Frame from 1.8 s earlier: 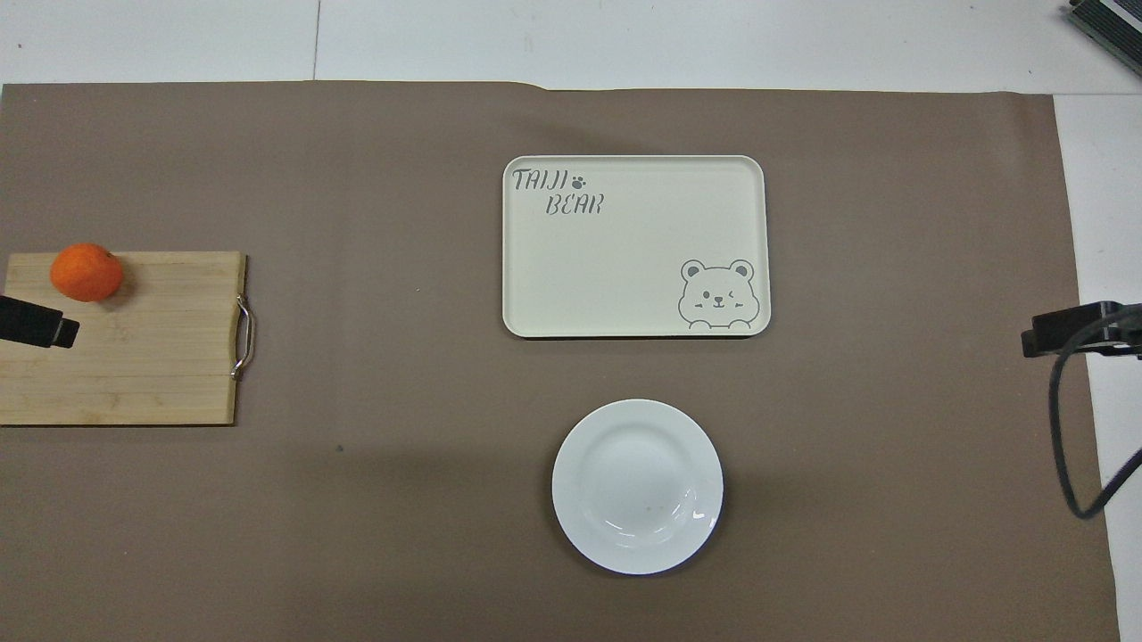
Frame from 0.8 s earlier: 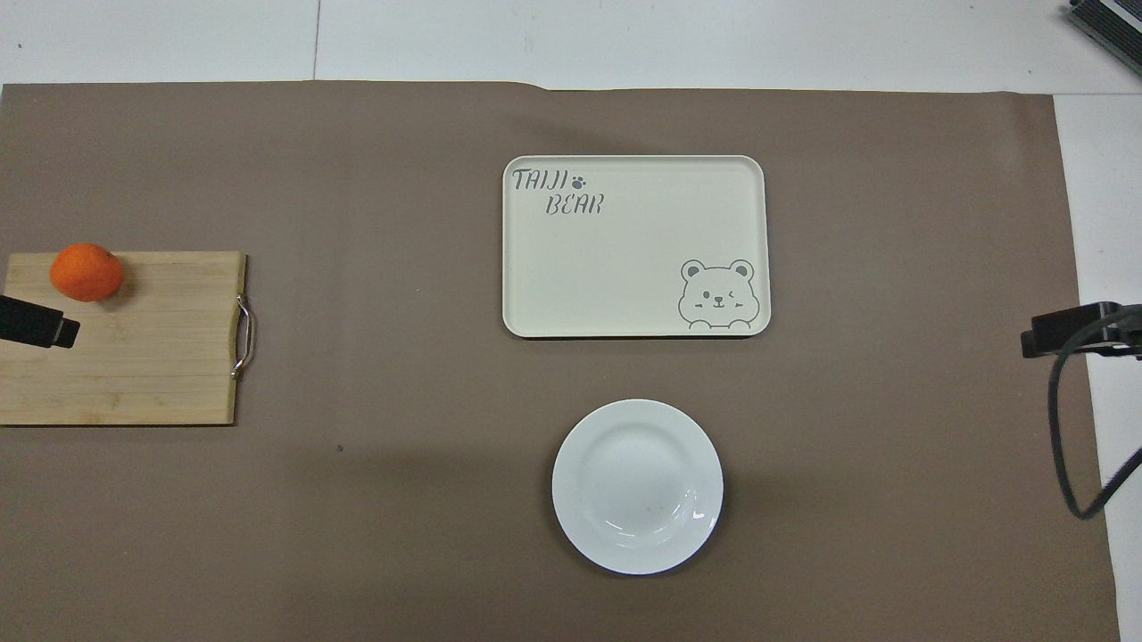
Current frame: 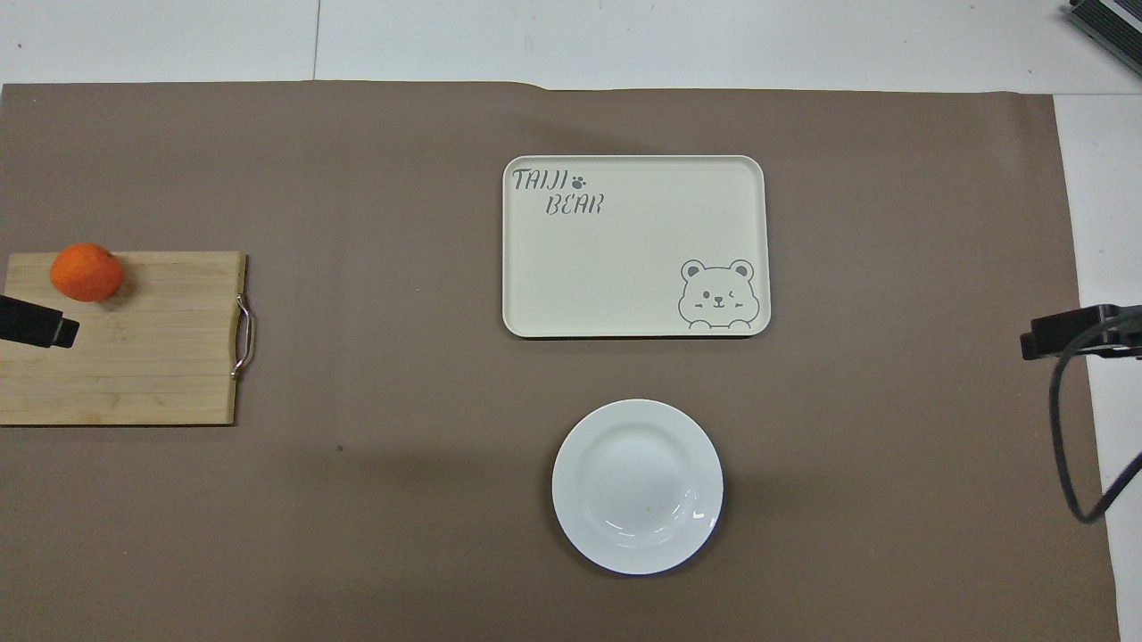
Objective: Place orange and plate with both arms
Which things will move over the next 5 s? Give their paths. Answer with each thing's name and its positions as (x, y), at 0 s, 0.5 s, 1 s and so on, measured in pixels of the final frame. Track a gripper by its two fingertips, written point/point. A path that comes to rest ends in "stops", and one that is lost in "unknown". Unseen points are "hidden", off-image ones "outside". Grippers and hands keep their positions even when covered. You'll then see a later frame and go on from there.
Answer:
robot's left gripper: (60, 331)/outside (61, 331)/outside (62, 331)/outside (63, 331)/outside (63, 331)/outside (63, 330)/outside (58, 311)/outside (19, 287)/outside outside (33, 271)/outside (55, 273)/(11, 220)

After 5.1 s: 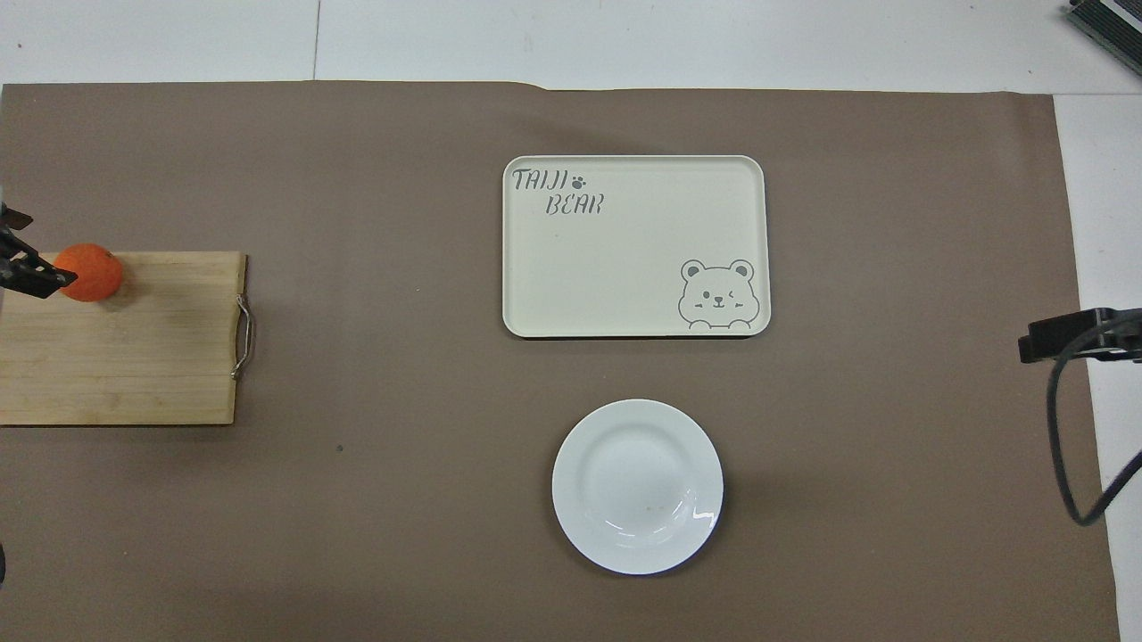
orange: (86, 273) (89, 273) (93, 276) (101, 274) (174, 275) (271, 282) hidden hidden hidden hidden (649, 485)
robot's left gripper: (60, 275)/(17, 223) (101, 301)/(59, 253) (105, 299)/(71, 261) (96, 295)/(60, 257) (185, 295)/(143, 262) (348, 308)/(301, 282) (520, 397)/(469, 376) (644, 474)/(593, 455) (673, 493)/(618, 475) (678, 492)/(613, 472) (611, 433)/(538, 419)

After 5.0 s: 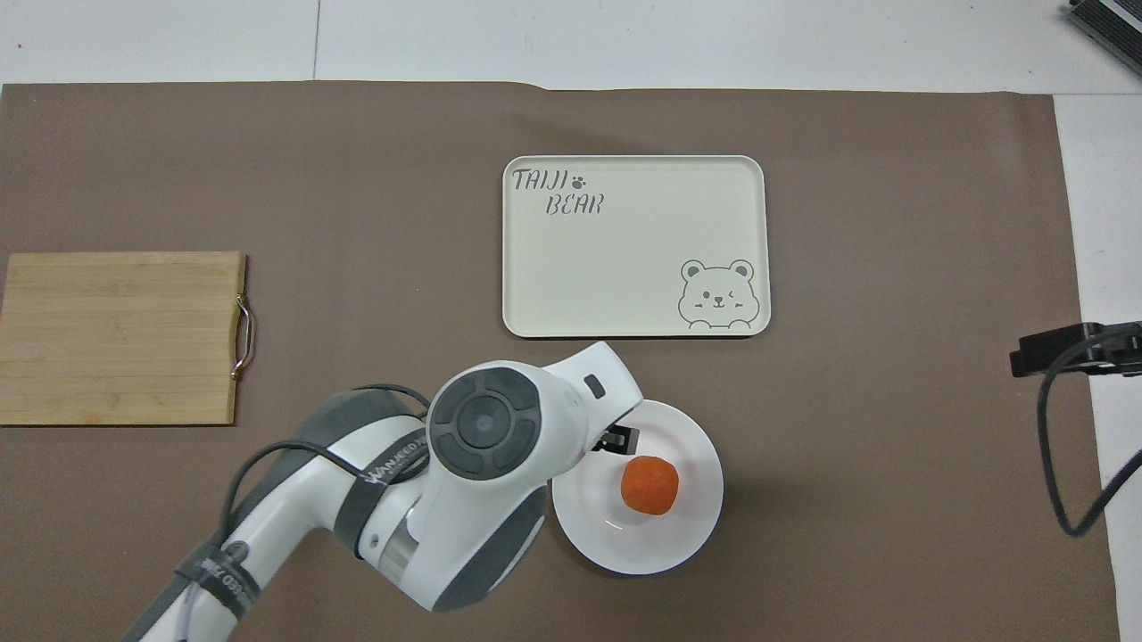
orange: (649, 485) (649, 485) (649, 485) (649, 485) (649, 485) (649, 485) (649, 485) (649, 485) (649, 485) (649, 482) (627, 455)
robot's left gripper: (610, 432)/(537, 418) (400, 341)/(323, 322) (198, 297)/(108, 279) (76, 288)/outside (74, 293)/outside (93, 319)/outside stops
robot's right gripper: (1122, 366)/(1020, 366) (1058, 393)/(968, 394) (941, 413)/(874, 420) (851, 432)/(805, 449) (799, 454)/(764, 471) (770, 469)/(736, 480) (745, 471)/(715, 475) (721, 470)/(691, 470) (713, 473)/(682, 472) (694, 474)/(683, 473) (687, 474)/(686, 474)

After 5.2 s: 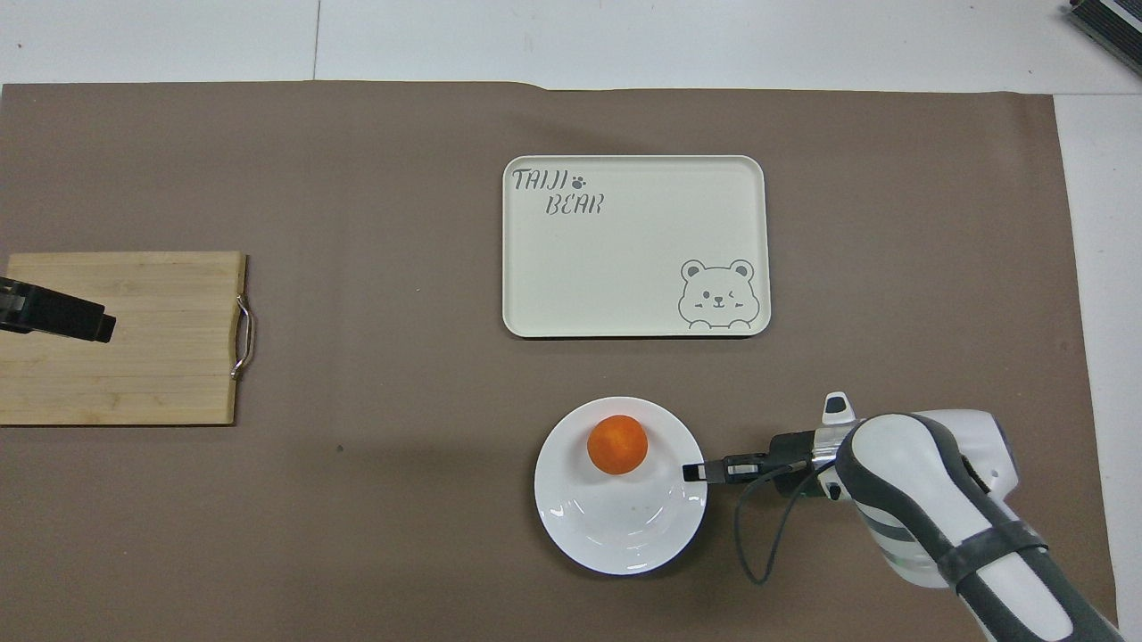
orange: (617, 444) (596, 475) (608, 460) (624, 419) (630, 347) (626, 273) (615, 240) (590, 239) (585, 250) (585, 256) (594, 261)
white plate: (621, 485) (618, 460) (628, 425) (647, 386) (662, 319) (667, 259) (656, 228) (628, 228) (621, 236) (621, 240) (627, 244)
robot's right gripper: (687, 472)/(686, 472) (686, 449)/(685, 449) (685, 417)/(684, 417) (724, 380)/(723, 380) (740, 318)/(739, 317) (745, 264)/(744, 263) (728, 230)/(726, 228) (696, 235)/(694, 234) (687, 239)/(686, 238) (687, 243)/(686, 242) (695, 246)/(691, 243)

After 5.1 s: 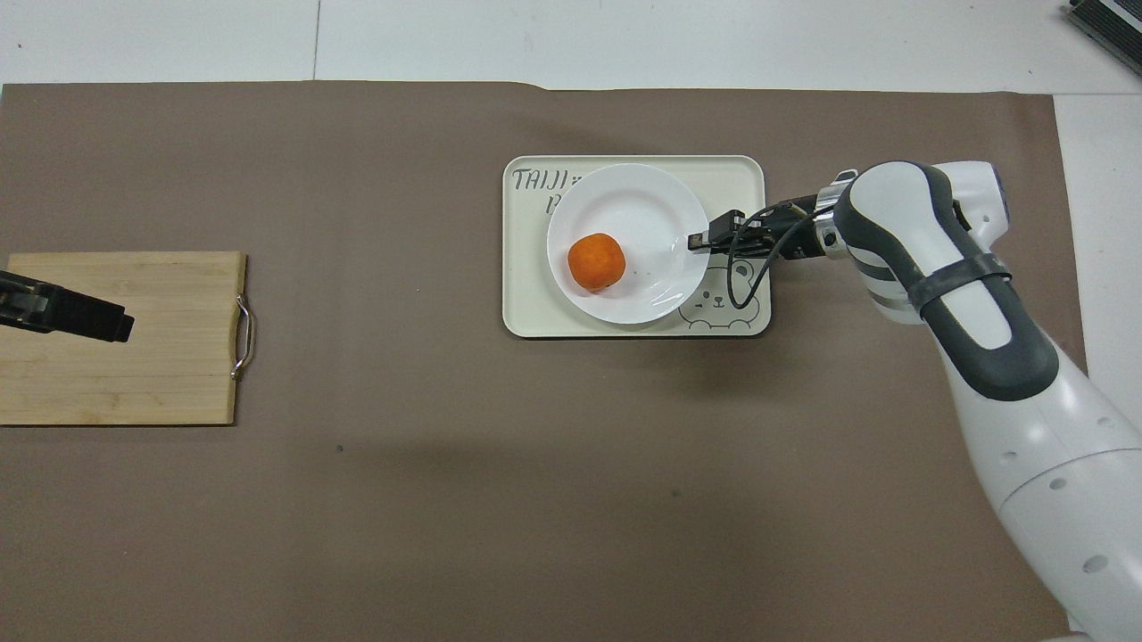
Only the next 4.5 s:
robot's right gripper: (701, 248)/(692, 243) (735, 245)/(704, 229) (783, 231)/(738, 223) (862, 212)/(798, 214) (939, 221)/(865, 223) (1047, 263)/(959, 263) (1138, 315)/(1038, 312) outside/(1048, 344) stops

